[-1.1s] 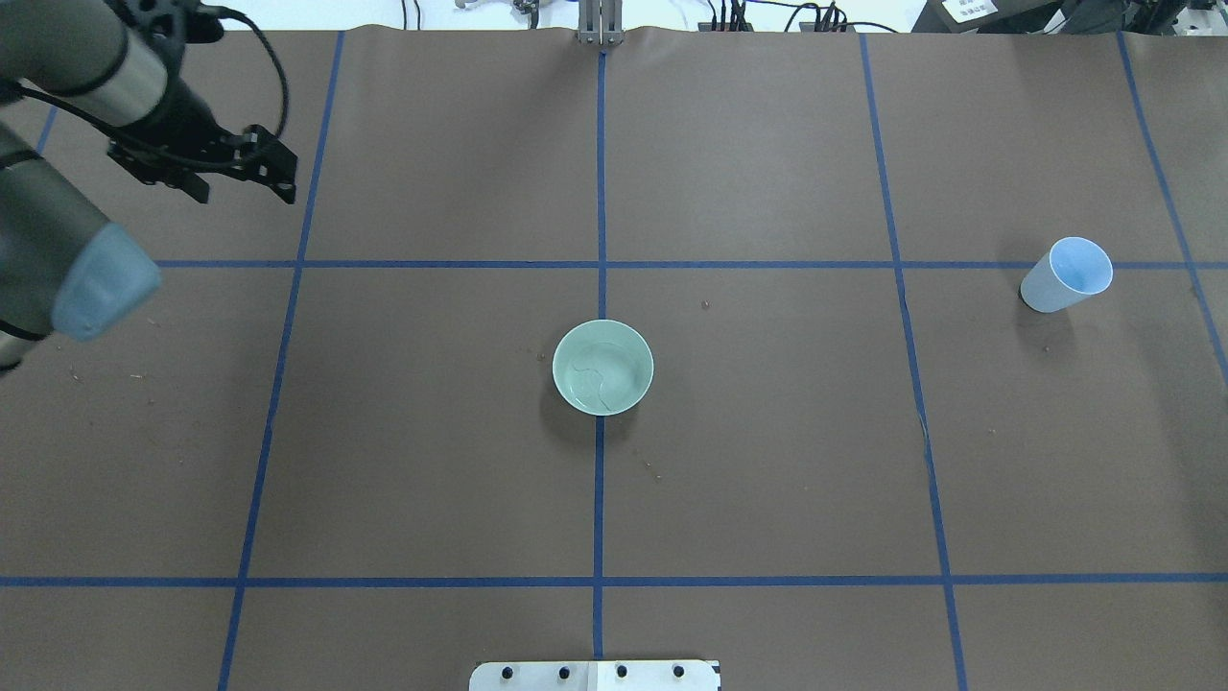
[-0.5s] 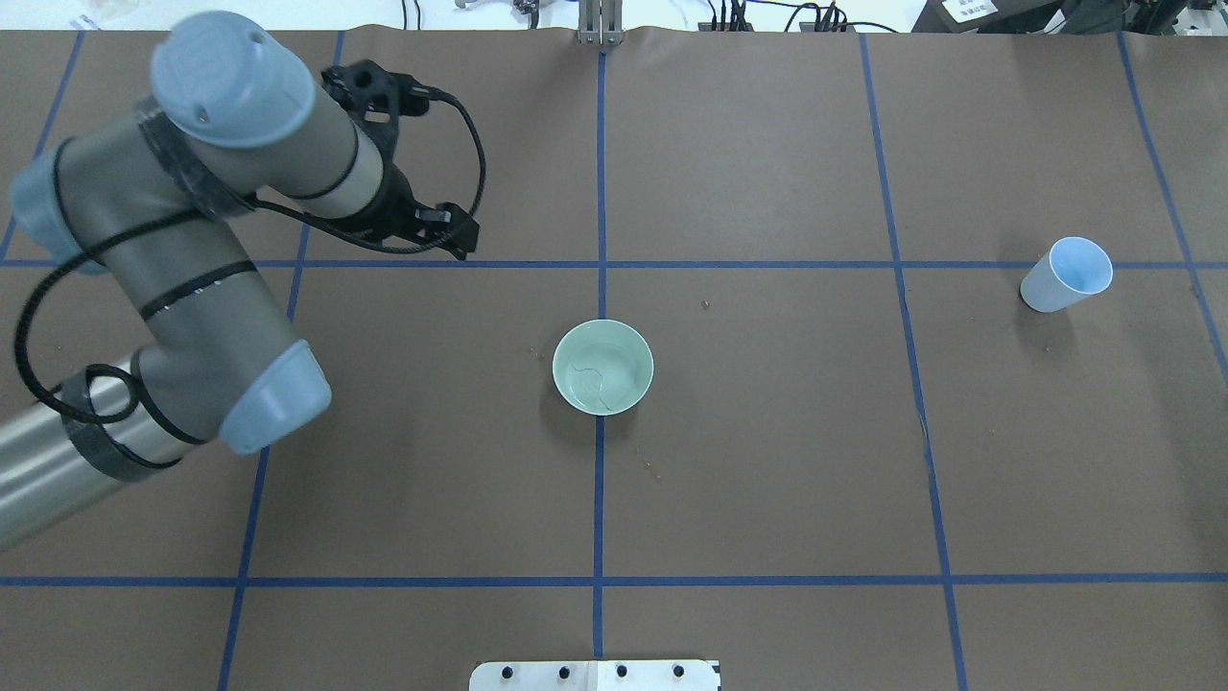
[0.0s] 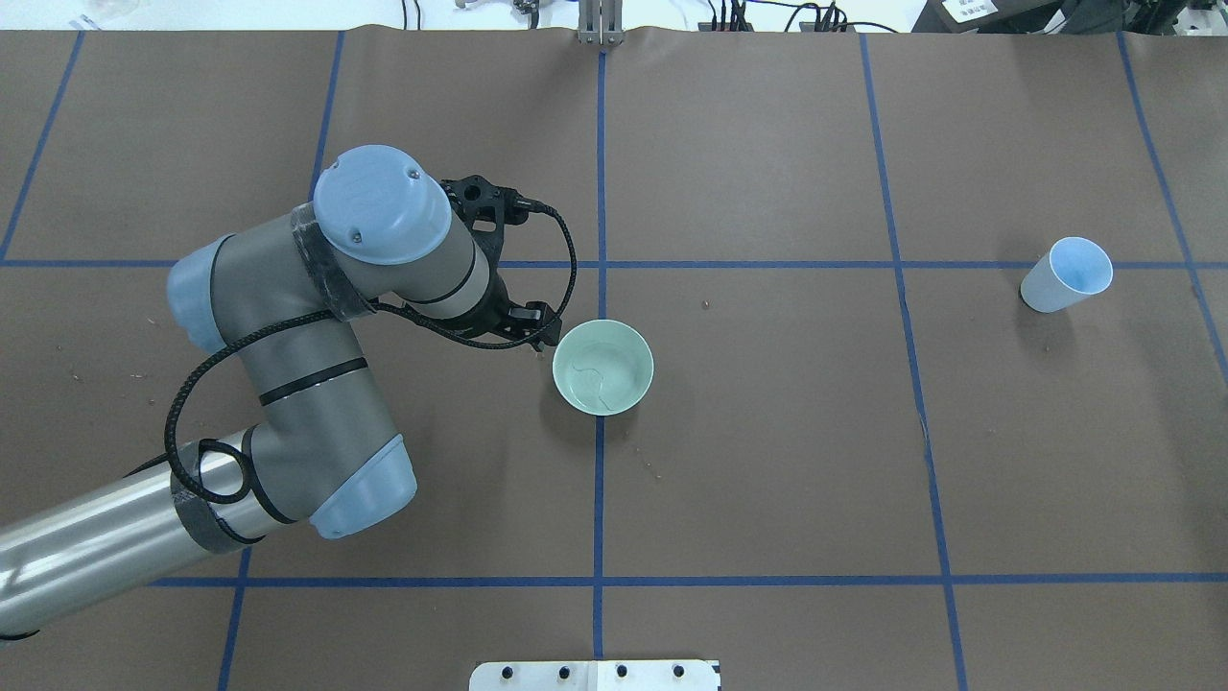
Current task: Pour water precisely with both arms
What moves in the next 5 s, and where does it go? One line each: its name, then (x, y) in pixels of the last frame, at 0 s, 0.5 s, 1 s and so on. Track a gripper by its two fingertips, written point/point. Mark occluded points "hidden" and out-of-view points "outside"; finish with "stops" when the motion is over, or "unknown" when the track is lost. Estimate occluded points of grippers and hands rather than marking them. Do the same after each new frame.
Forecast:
pale green bowl: (602, 367) (602, 367) (602, 367) (602, 367) (605, 367) (614, 354) (542, 338) (416, 321) (291, 305) (201, 329) (172, 359)
robot's left gripper: (464, 329)/(538, 342) (486, 359)/(560, 359) (519, 371)/(589, 367) (528, 373)/(583, 370) (559, 371)/(564, 371) (570, 363)/(572, 363) (530, 320)/(532, 320) (405, 296)/(406, 296) (250, 287)/(251, 287) (155, 320)/(157, 320) (133, 354)/(134, 354)

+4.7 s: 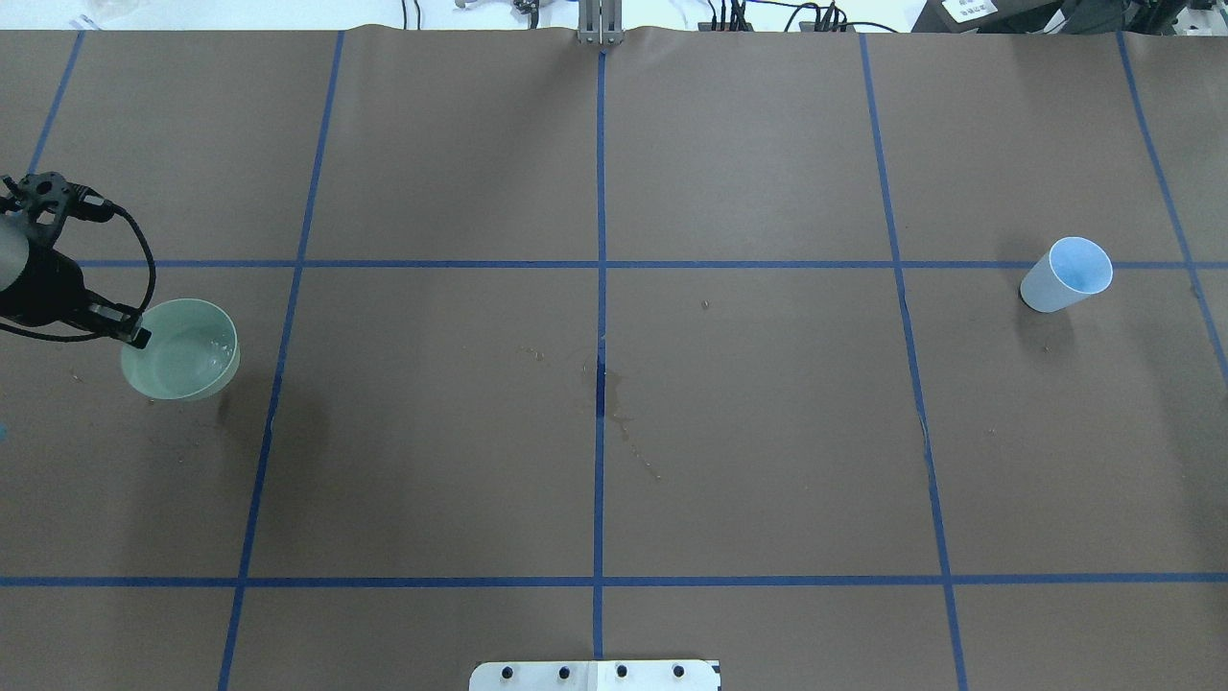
pale green bowl: (180, 349) (166, 367) stops
robot's left gripper: (143, 340)/(144, 340) (131, 359)/(132, 359) (107, 350)/(139, 359) outside/(40, 284) outside outside outside outside outside outside outside

